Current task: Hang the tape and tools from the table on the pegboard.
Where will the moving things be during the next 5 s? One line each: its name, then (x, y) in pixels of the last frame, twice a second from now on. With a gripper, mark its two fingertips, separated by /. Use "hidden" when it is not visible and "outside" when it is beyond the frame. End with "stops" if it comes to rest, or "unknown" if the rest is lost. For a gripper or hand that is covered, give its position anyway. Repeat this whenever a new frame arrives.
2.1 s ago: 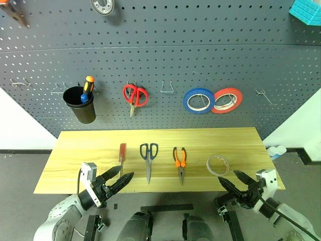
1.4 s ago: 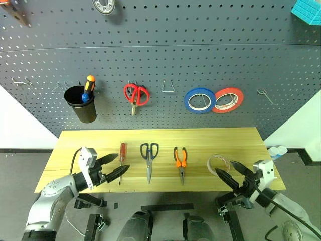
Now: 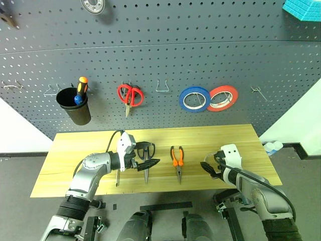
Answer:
white tape roll: (215, 163) (215, 163) (215, 163) (215, 163) hidden hidden hidden (243, 142) (252, 130) (263, 113) (263, 105)
left gripper: (151, 144)/(160, 160) (154, 143)/(163, 160) (156, 142)/(165, 159) (156, 140)/(166, 158) (156, 137)/(165, 154) (156, 134)/(166, 152) (157, 133)/(166, 151) (159, 132)/(167, 149) (162, 126)/(171, 144) (165, 118)/(173, 137) (165, 117)/(174, 135)
right gripper: (200, 162)/(217, 155) (199, 166)/(214, 156) (193, 169)/(207, 158) (194, 168)/(204, 159) (198, 163)/(203, 159) (206, 158)/(210, 155) (218, 151)/(222, 150) (230, 145)/(233, 144) (240, 132)/(243, 132) (248, 115)/(252, 115) (248, 107)/(252, 106)

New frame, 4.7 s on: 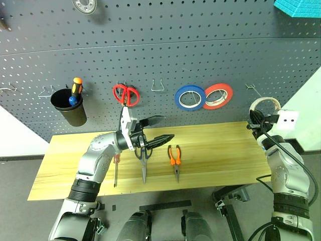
white tape roll: (265, 109) (261, 103) (257, 96) (250, 93) (244, 92) (245, 93) (247, 94) (248, 95) (252, 96) (258, 93) (264, 88)
orange-handled pliers: (175, 162) (174, 161) (174, 161) (174, 161) (174, 161) (174, 161) (174, 161) (175, 161) (176, 161) (177, 159) (178, 155)
left gripper: (166, 117)/(175, 135) (165, 117)/(174, 135) (165, 117)/(174, 135) (164, 116)/(174, 134) (163, 115)/(174, 133) (163, 114)/(173, 132) (160, 116)/(170, 135) (150, 128)/(160, 146) (140, 144)/(150, 161) (139, 155)/(148, 172) (138, 163)/(149, 180)
right gripper: (250, 110)/(254, 110) (247, 105)/(251, 104) (243, 99)/(247, 98) (237, 96)/(241, 95) (231, 95)/(235, 94) (225, 95)/(237, 94) (221, 98)/(242, 97) (219, 110)/(240, 108) (202, 128)/(220, 124) (179, 143)/(196, 137) (175, 151)/(190, 144)

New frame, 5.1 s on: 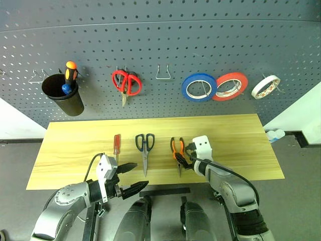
white tape roll: (266, 87) (271, 82) (275, 81) (280, 80) (284, 79) (286, 78) (288, 76) (290, 75) (291, 74) (290, 74) (287, 75)
orange-handled pliers: (178, 155) (178, 152) (179, 151) (180, 150) (181, 150) (177, 149) (176, 148) (178, 145) (178, 143) (182, 141) (185, 139)
left gripper: (138, 164)/(149, 181) (141, 169)/(152, 187) (142, 172)/(154, 190) (142, 173)/(155, 191) (142, 174)/(155, 192) (144, 175)/(157, 194) (144, 177)/(158, 195) (144, 176)/(159, 195) (144, 173)/(159, 192) (145, 164)/(159, 181) (146, 158)/(158, 174)
right gripper: (175, 153)/(190, 145) (170, 158)/(184, 148) (165, 153)/(180, 144) (169, 151)/(183, 144) (173, 149)/(186, 144) (170, 150)/(182, 146) (170, 151)/(181, 148) (174, 148)/(183, 145) (174, 146)/(182, 143) (177, 143)/(185, 140) (179, 140)/(188, 137)

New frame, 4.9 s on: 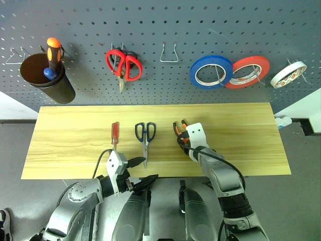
white tape roll: (288, 75) (280, 77) (272, 78) (267, 80) (263, 79) (259, 79) (257, 78) (253, 78) (253, 77) (253, 77) (259, 75)
orange-handled pliers: (184, 139) (188, 137) (185, 126) (183, 114) (174, 89) (167, 67) (161, 50) (158, 30) (150, 24) (147, 21) (152, 16)
left gripper: (146, 158)/(159, 175) (145, 156)/(157, 172) (145, 153)/(157, 170) (145, 152)/(156, 168) (146, 151)/(157, 168) (147, 152)/(157, 168) (147, 152)/(158, 168) (148, 152)/(159, 168) (147, 152)/(159, 168) (142, 147)/(156, 162) (122, 126)/(139, 136)
right gripper: (179, 141)/(187, 138) (182, 138)/(190, 135) (177, 127)/(190, 124) (175, 116)/(189, 112) (166, 92)/(181, 87) (157, 71)/(173, 65) (151, 54)/(168, 48) (147, 33)/(165, 27) (138, 26)/(156, 21) (134, 20)/(153, 16) (139, 15)/(159, 11)

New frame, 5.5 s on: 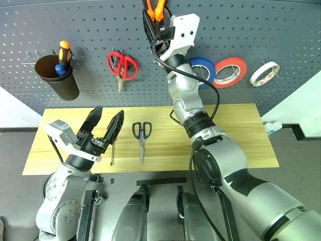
white tape roll: (265, 74) (272, 71) (279, 68) (281, 66) (283, 66) (285, 66) (288, 68) (291, 70) (293, 70) (290, 68) (286, 66)
orange-handled pliers: (157, 12) (162, 10) (168, 9) (170, 14) (170, 24) (173, 33) (176, 35) (179, 36) (181, 38) (175, 35) (169, 36)
left gripper: (102, 105)/(123, 110) (105, 109)/(126, 115) (108, 113)/(128, 119) (110, 114)/(130, 120) (110, 116)/(130, 123) (111, 116)/(131, 123) (115, 115)/(134, 122) (119, 110)/(137, 117) (121, 106)/(139, 113) (123, 104)/(140, 111) (124, 104)/(141, 112)
right gripper: (143, 9)/(164, 6) (148, 6)/(170, 3) (154, 5)/(176, 2) (158, 10)/(179, 6) (155, 15)/(181, 9) (151, 17)/(184, 8) (155, 17)/(188, 8) (158, 18)/(192, 10) (168, 40)/(198, 33) (175, 49)/(204, 40) (183, 59)/(211, 50)

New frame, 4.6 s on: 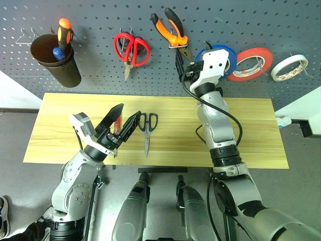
white tape roll: (289, 68) (285, 66) (277, 62) (272, 65) (267, 69) (266, 71) hidden hidden hidden hidden hidden
orange-handled pliers: (174, 35) (167, 37) (160, 39) (158, 43) (158, 49) (159, 51) (159, 52) (159, 54) (158, 58) (155, 62) (154, 64)
left gripper: (123, 103)/(140, 111) (124, 104)/(141, 112) (125, 105)/(142, 113) (124, 113)/(140, 120) (126, 127)/(141, 132) (129, 133)/(146, 134) (128, 137)/(147, 138) (130, 138)/(150, 138) (131, 140)/(152, 141) stops
right gripper: (177, 49)/(205, 41) (185, 62)/(213, 53) (194, 73)/(221, 64) (194, 82)/(217, 70) (188, 89)/(207, 74) (190, 83)/(208, 67) (191, 78)/(211, 62) (194, 73)/(215, 58) (195, 68)/(218, 53) (196, 66)/(219, 51) (197, 64)/(221, 50)

